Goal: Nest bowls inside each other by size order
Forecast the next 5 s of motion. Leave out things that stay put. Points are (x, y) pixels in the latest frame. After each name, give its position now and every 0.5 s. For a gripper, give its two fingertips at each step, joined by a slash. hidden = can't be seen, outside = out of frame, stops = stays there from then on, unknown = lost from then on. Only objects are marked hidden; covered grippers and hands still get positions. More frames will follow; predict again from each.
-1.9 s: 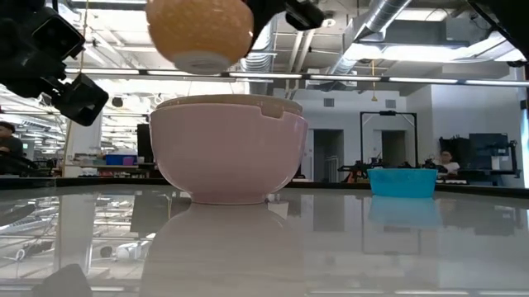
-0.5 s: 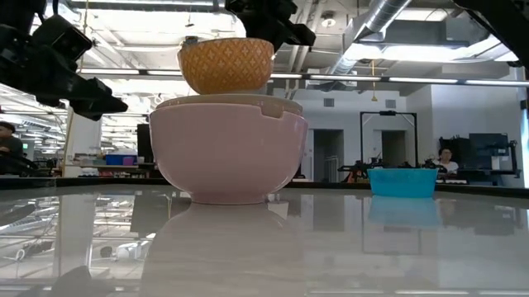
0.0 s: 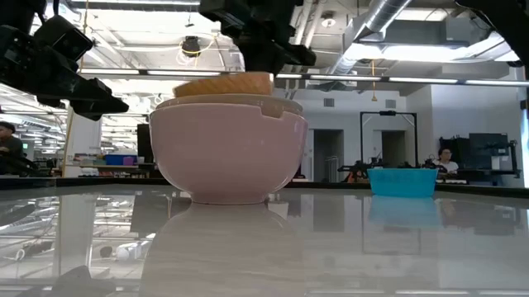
robot's left gripper: (126, 109)/(108, 98) (127, 109)/(110, 99) (127, 109)/(111, 98) (127, 110)/(112, 98) (127, 110)/(112, 98) (128, 110)/(114, 99) (131, 111)/(121, 99) (133, 111)/(128, 99) (133, 112)/(128, 98) (132, 112)/(127, 97) (131, 112)/(124, 95)
robot's right gripper: (252, 98)/(252, 98) (257, 121)/(257, 121) (251, 126)/(251, 126) (256, 128)/(262, 129) (248, 95)/(263, 100) (286, 90)/(295, 91) (346, 95)/(352, 95) (408, 124)/(417, 124) (416, 166)/(426, 166) (416, 184)/(423, 184) (417, 179)/(417, 179)

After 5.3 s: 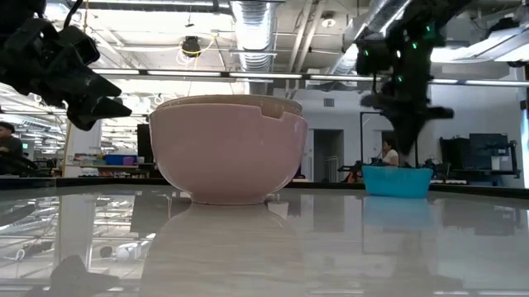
translucent blue bowl: (397, 181) (396, 182) (396, 182) (396, 182) (396, 182) (389, 177) (355, 150) (356, 165) (366, 181) stops
robot's right gripper: (402, 154)/(402, 154) (352, 92)/(352, 92) (382, 99)/(382, 99) (404, 155)/(412, 156) (406, 181)/(423, 184) (414, 183)/(415, 183) (374, 143)/(374, 143) (371, 133)/(371, 133) (372, 157)/(372, 157) (367, 153)/(368, 154) (381, 158)/(399, 161)

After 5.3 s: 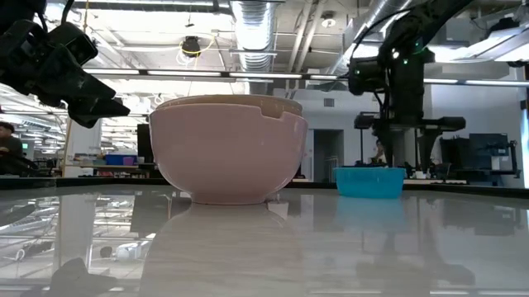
translucent blue bowl: (369, 182) (369, 182) (369, 182) (368, 182) (366, 182) (364, 182) (348, 178) (304, 113) (265, 44) (218, 44) (225, 81)
robot's right gripper: (392, 169)/(419, 170) (391, 172)/(419, 175) (383, 161)/(411, 167) (385, 163)/(413, 169) (378, 171)/(402, 176) (380, 198)/(391, 199) (374, 178)/(374, 178) (330, 114)/(330, 114) (294, 40)/(294, 40) (250, 46)/(250, 46) (266, 80)/(266, 80)

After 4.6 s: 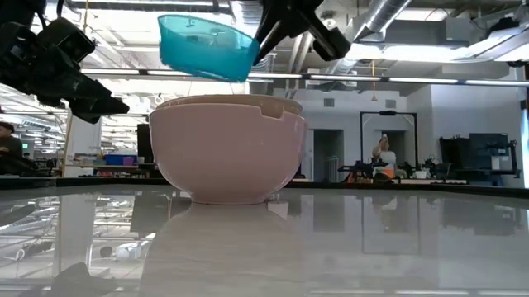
translucent blue bowl: (207, 48) (229, 89) hidden hidden hidden hidden hidden hidden hidden hidden hidden
robot's left gripper: (127, 110)/(111, 98) (125, 110)/(108, 97) (125, 110)/(109, 97) (125, 110)/(109, 97) (128, 109)/(117, 91) (141, 47)/(130, 23) (140, 53)/(131, 34) (140, 57)/(135, 39) (140, 61)/(135, 43) (138, 69)/(131, 50) (136, 66)/(126, 45)
robot's right gripper: (249, 52)/(249, 52) (267, 81)/(267, 81) (266, 103)/(266, 103) (263, 88)/(263, 88) (279, 5)/(279, 5) outside (369, 31)/(369, 31) (388, 77)/(388, 77) (409, 97)/(409, 97) (417, 101)/(417, 101) (418, 102)/(418, 102)

